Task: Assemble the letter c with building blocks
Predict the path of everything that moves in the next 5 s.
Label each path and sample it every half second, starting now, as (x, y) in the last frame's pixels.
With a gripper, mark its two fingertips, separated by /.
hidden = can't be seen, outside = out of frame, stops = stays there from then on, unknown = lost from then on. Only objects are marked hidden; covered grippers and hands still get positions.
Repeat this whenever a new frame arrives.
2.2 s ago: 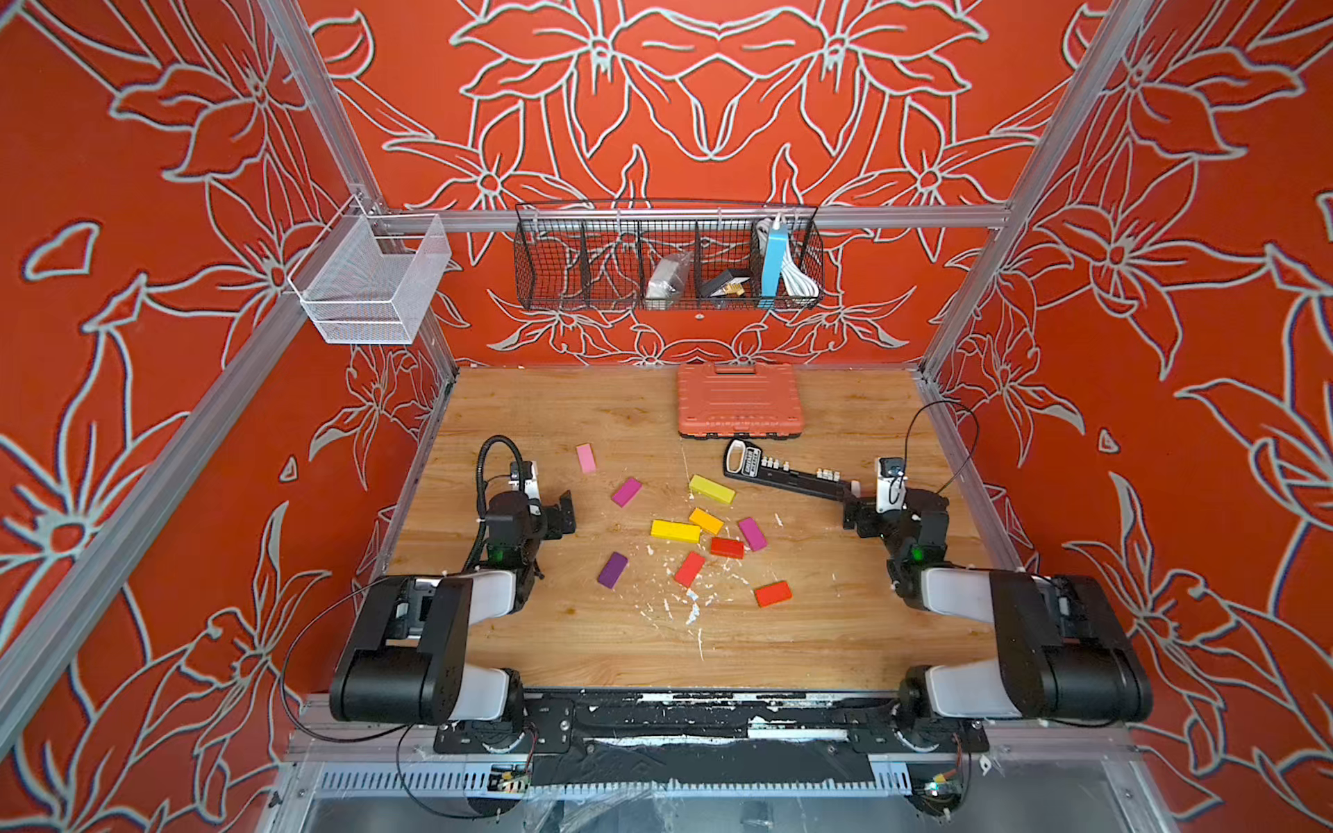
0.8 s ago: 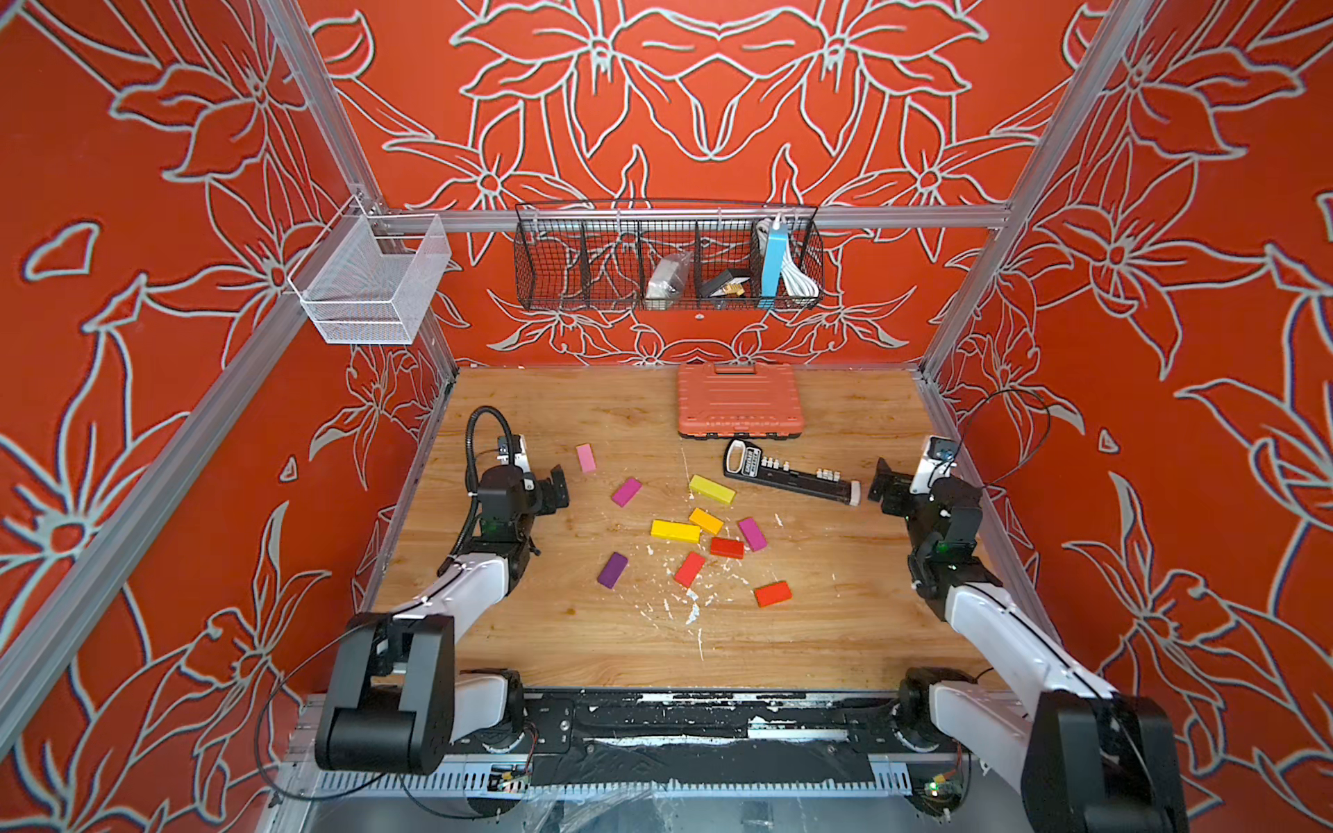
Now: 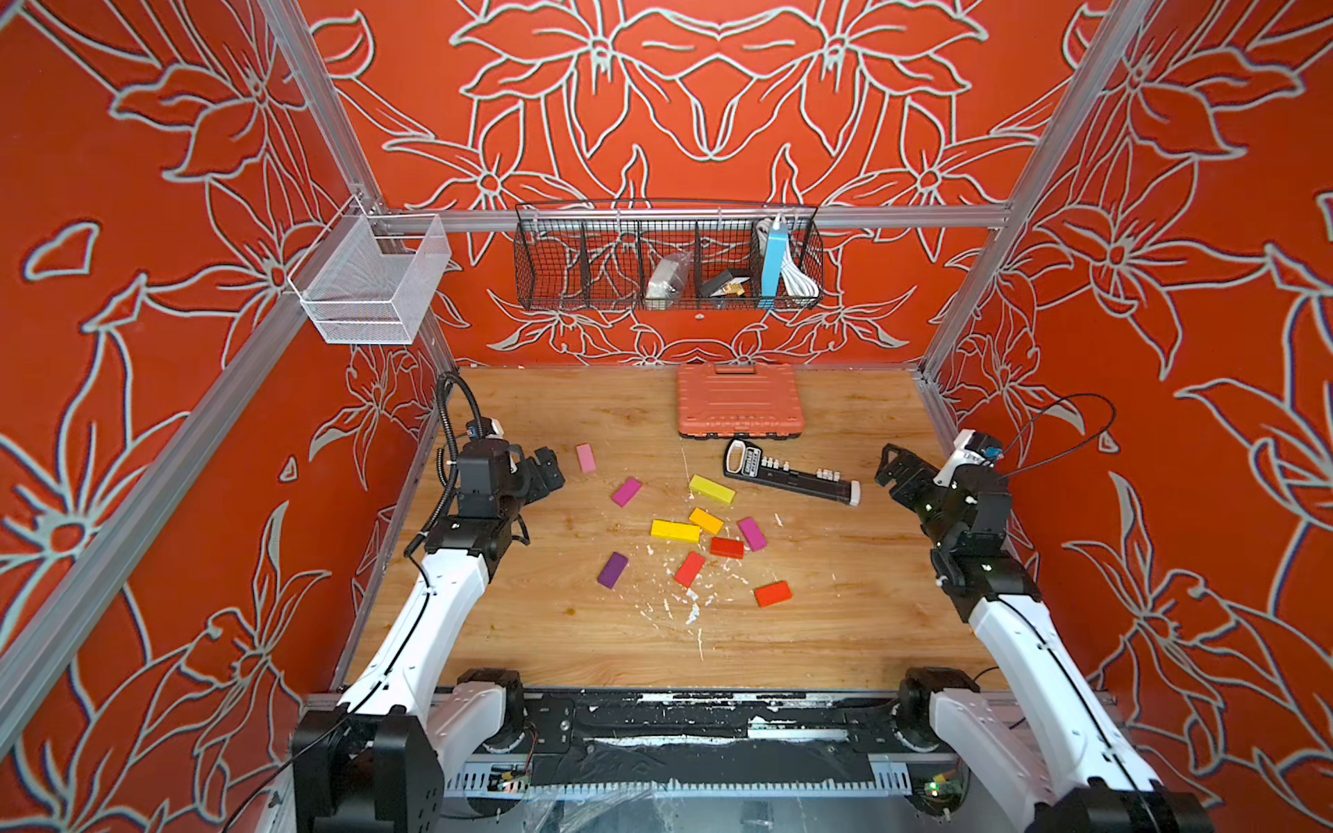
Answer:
robot's left gripper: (505, 475)/(553, 455) (516, 478)/(563, 455) (522, 480)/(569, 459) (526, 488)/(572, 467) (539, 490)/(584, 469) (557, 506)/(595, 480) (569, 525)/(607, 497) (575, 529)/(615, 504) (581, 537)/(622, 514) (595, 550)/(638, 529) (596, 554)/(639, 533)
robot's right gripper: (887, 446)/(930, 473) (880, 467)/(926, 493) (864, 477)/(908, 503) (857, 478)/(899, 505) (831, 466)/(871, 492) (802, 476)/(845, 494) (790, 506)/(835, 517) (798, 526)/(844, 532) (784, 559)/(828, 558) (760, 592)/(804, 582) (753, 602)/(796, 589)

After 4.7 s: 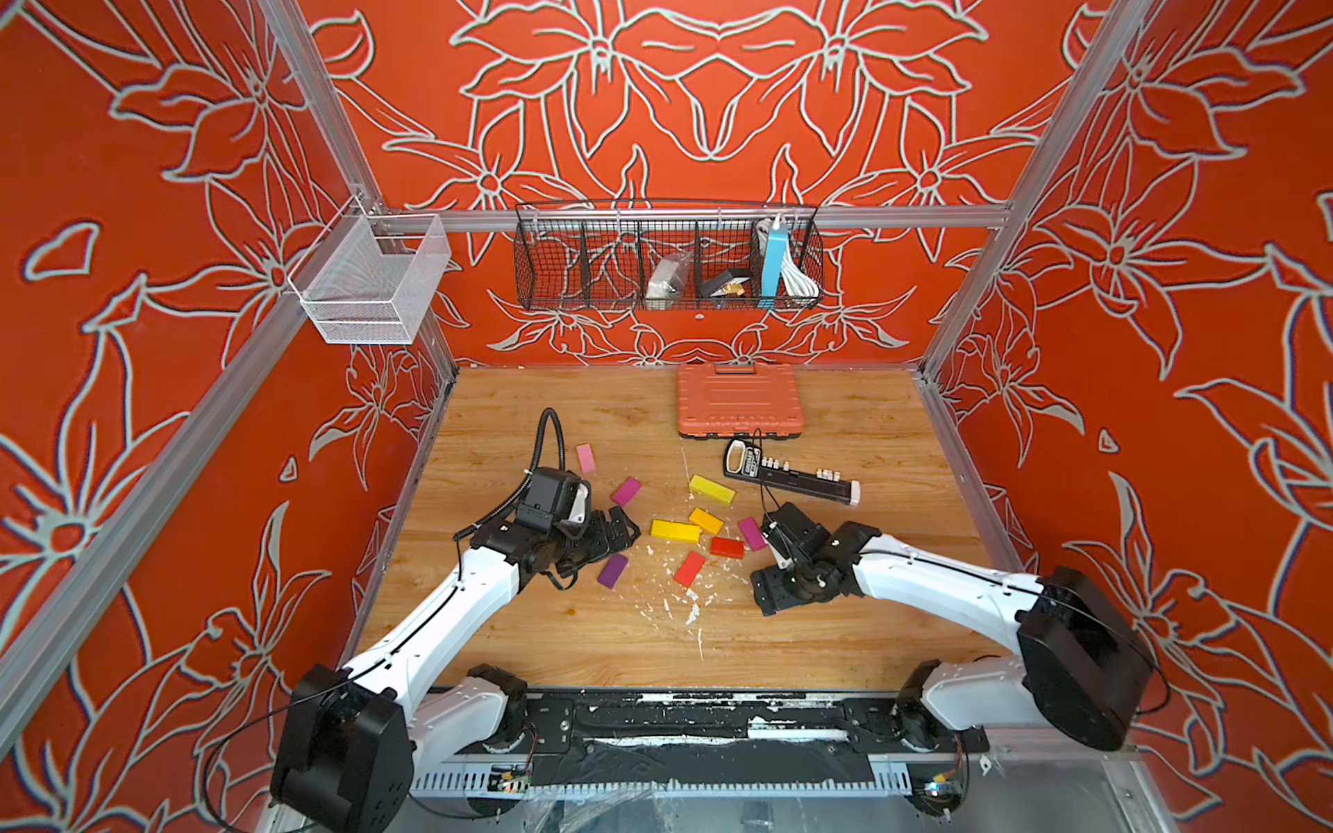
robot's right gripper: (756, 599)/(800, 587) (753, 601)/(792, 589) (755, 599)/(787, 589) (761, 591)/(791, 582) (783, 545)/(815, 544) (774, 544)/(804, 544) (763, 560)/(794, 560) (756, 565)/(786, 565) (751, 568)/(785, 568) (752, 564)/(791, 563) (741, 530)/(776, 525)

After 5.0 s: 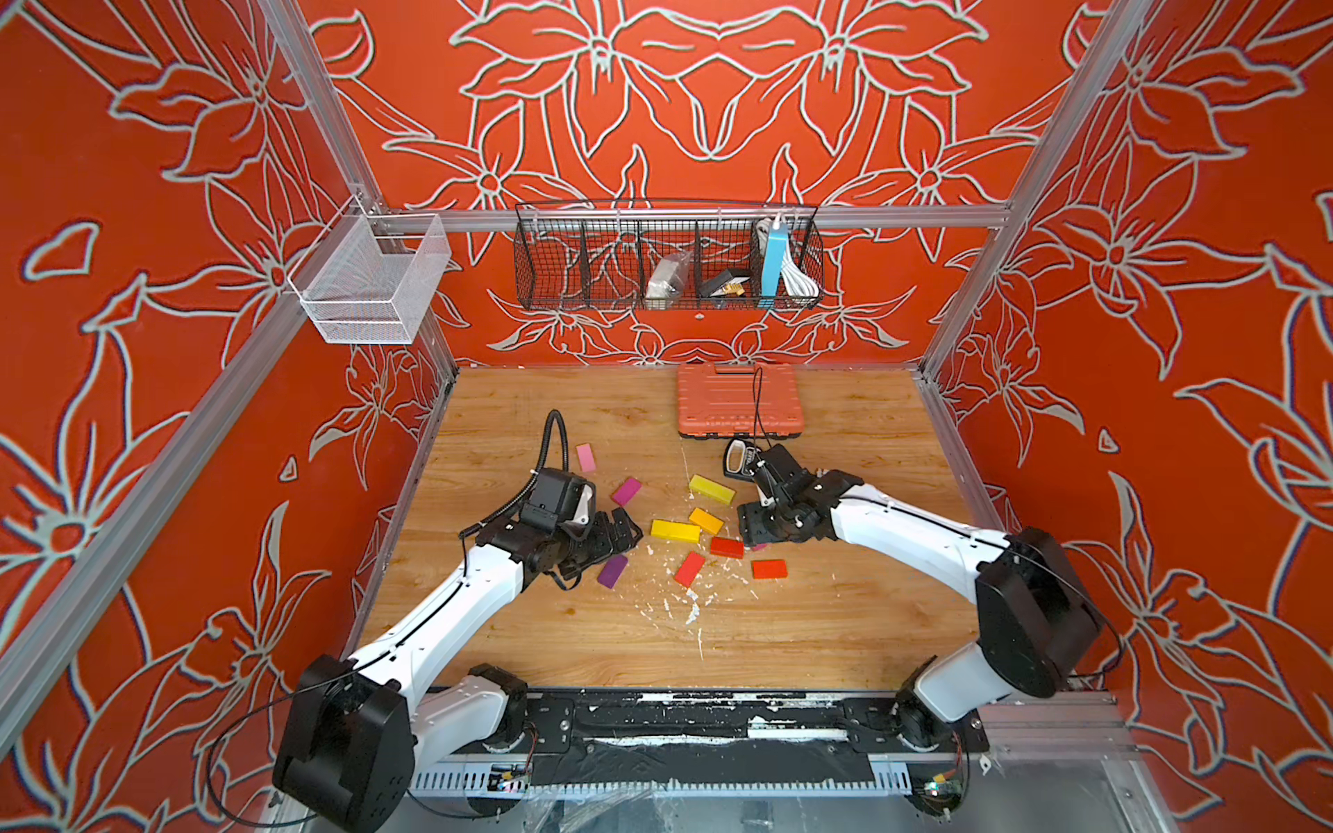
magenta block: (752, 533) (752, 533) (752, 533) (752, 533) hidden hidden (818, 565) (812, 561) (806, 556) stops
robot's right gripper: (741, 530)/(776, 525) (739, 535)/(771, 529) (740, 534)/(767, 528) (742, 537)/(764, 533) (758, 533)/(772, 532) (808, 549)/(823, 554) (804, 559)/(822, 567) (795, 560)/(827, 575) (775, 549)/(801, 564) (790, 537)/(827, 546) (793, 544)/(833, 549)

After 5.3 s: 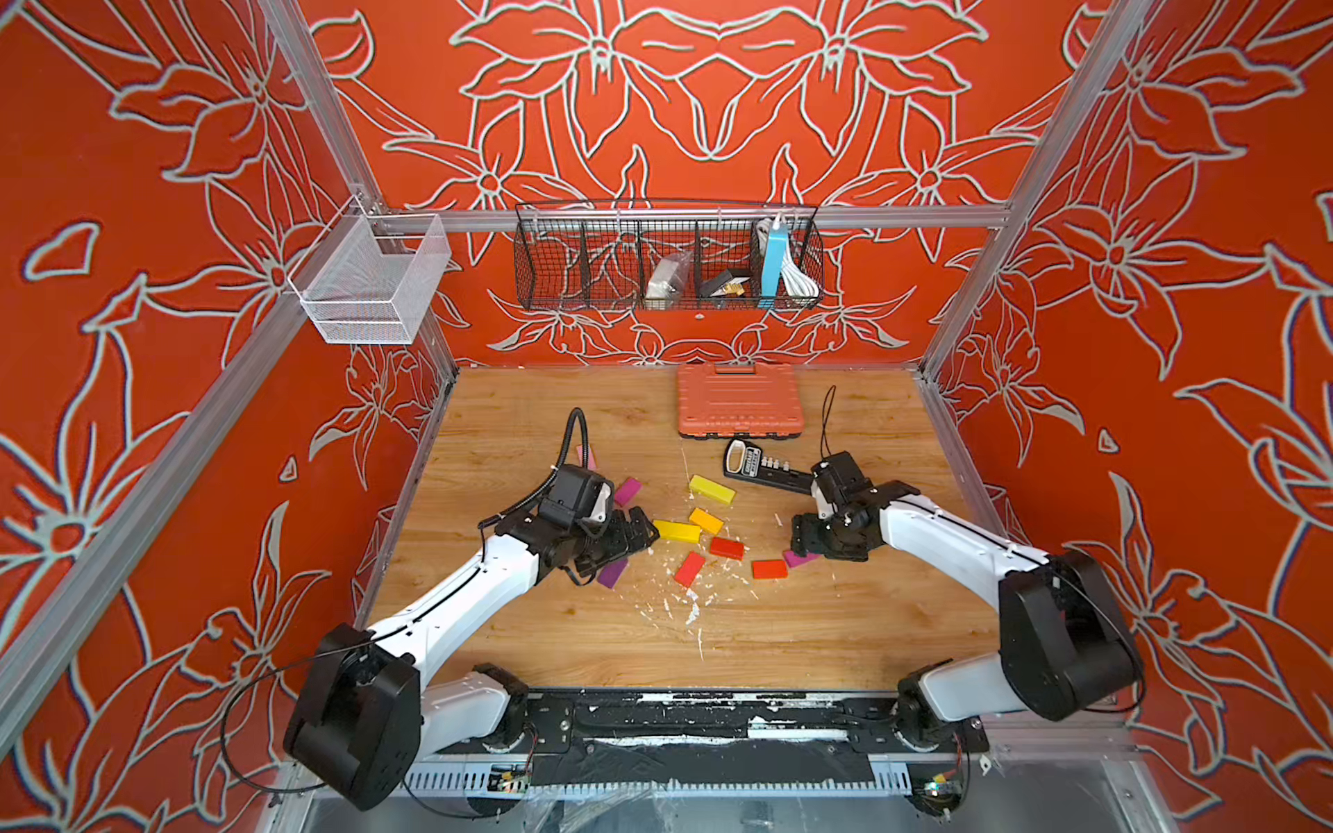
robot's right gripper: (793, 546)/(832, 550) (787, 555)/(829, 556) (783, 556)/(823, 556) (787, 552)/(818, 552) (796, 558)/(828, 559) (792, 563)/(824, 564) (786, 567)/(818, 568) (783, 567)/(816, 568) (784, 565)/(822, 567) (770, 541)/(808, 542) (760, 547)/(796, 547)

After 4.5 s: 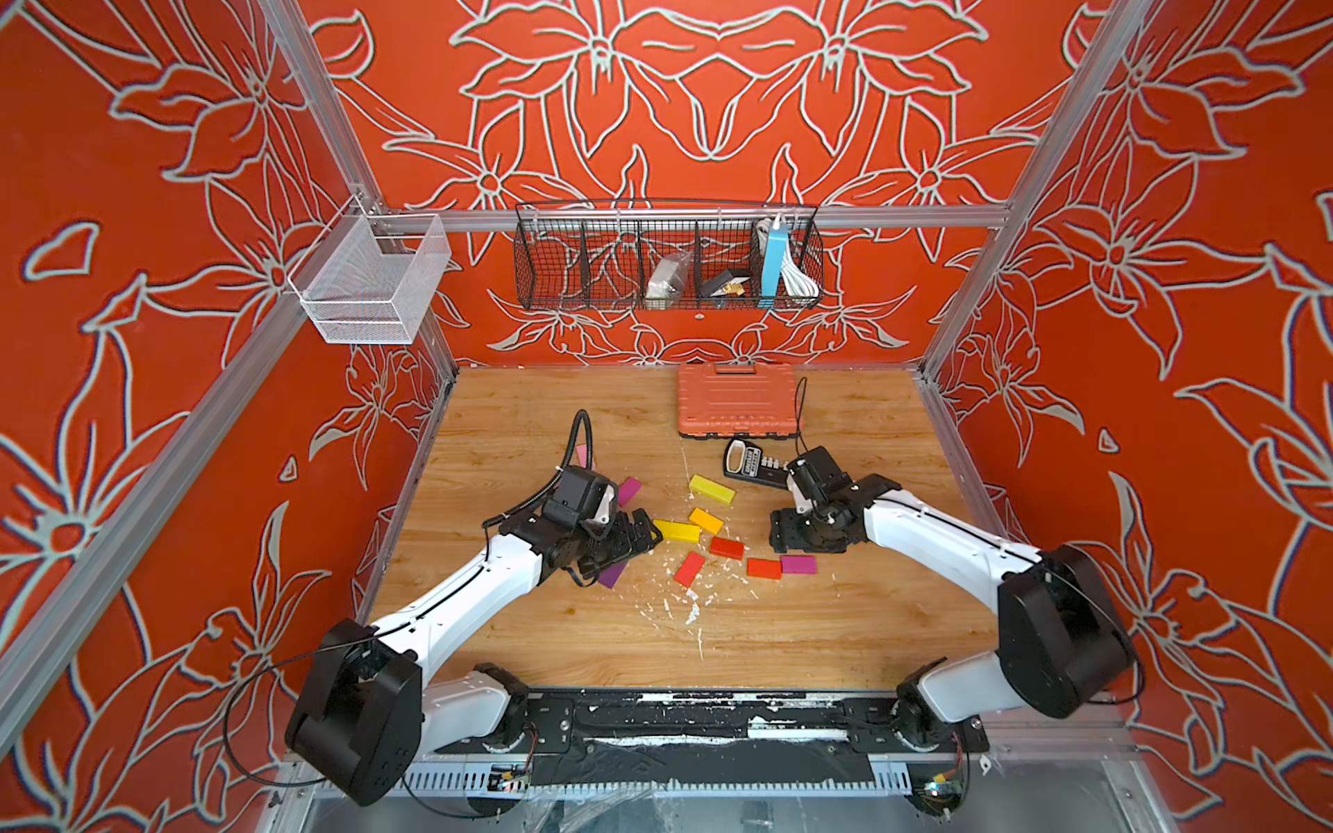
robot's left gripper: (619, 558)/(662, 538) (621, 560)/(664, 540) (623, 561)/(666, 541) (624, 562)/(667, 542) (655, 556)/(699, 539) (719, 559)/(767, 548) (736, 565)/(783, 553) (743, 570)/(791, 558) (750, 572)/(797, 560) stops
robot's right gripper: (770, 541)/(808, 542) (760, 547)/(796, 547) (758, 552)/(792, 553) (758, 554)/(793, 555) (782, 533)/(820, 542) (804, 540)/(842, 558) (804, 547)/(840, 566) (803, 546)/(840, 566) (804, 548)/(840, 568) (798, 549)/(833, 569) (792, 547)/(824, 565)

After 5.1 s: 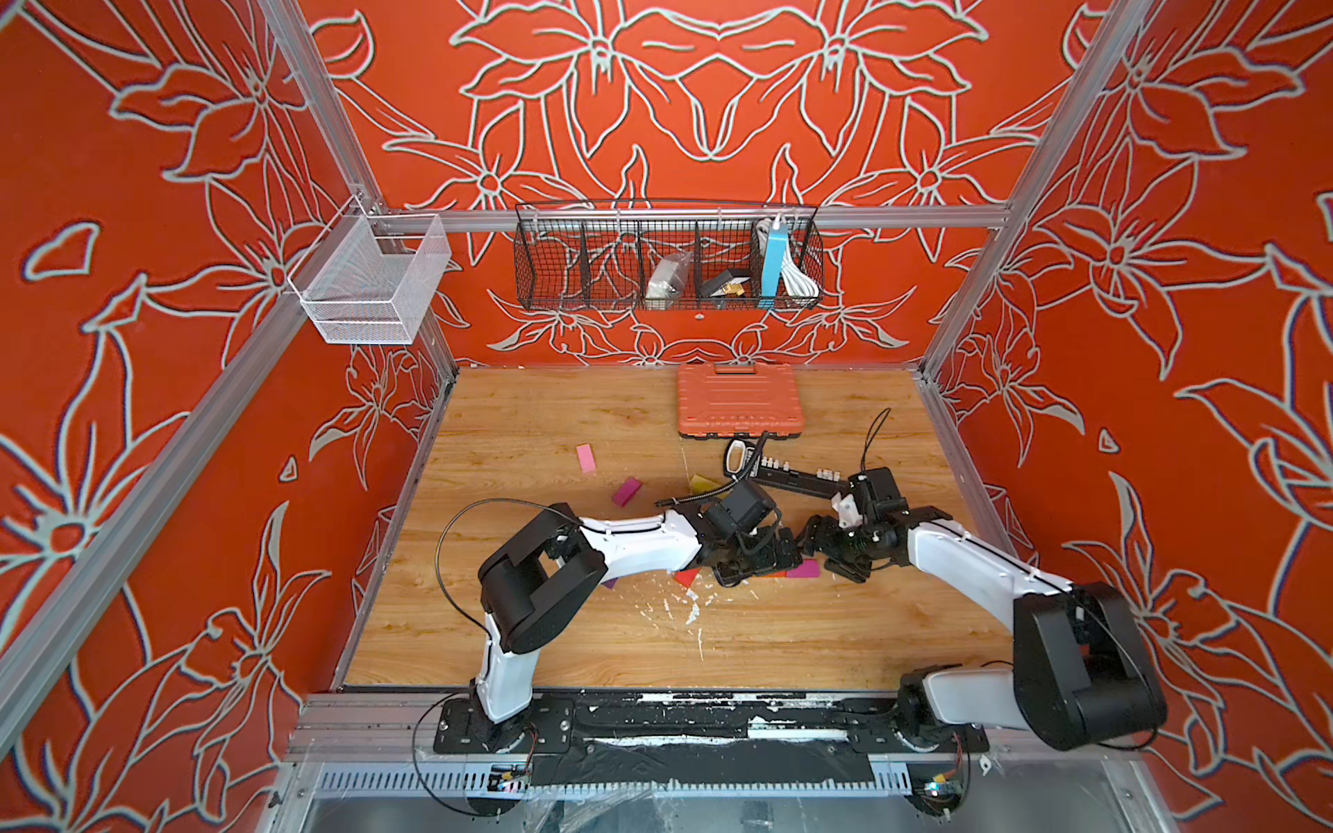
robot's left gripper: (755, 572)/(802, 561) (755, 573)/(802, 561) (754, 571)/(800, 559) (752, 570)/(798, 557) (754, 571)/(799, 558) (720, 529)/(765, 515) (619, 517)/(663, 497) (595, 529)/(635, 504) (599, 525)/(636, 498) stops
robot's right gripper: (792, 546)/(823, 565) (788, 544)/(818, 563) (786, 543)/(815, 563) (785, 542)/(814, 562) (788, 543)/(821, 565) (794, 544)/(829, 566) (769, 496)/(805, 503) (713, 486)/(743, 476) (701, 493)/(728, 478) (700, 500)/(726, 484) (706, 499)/(716, 492)

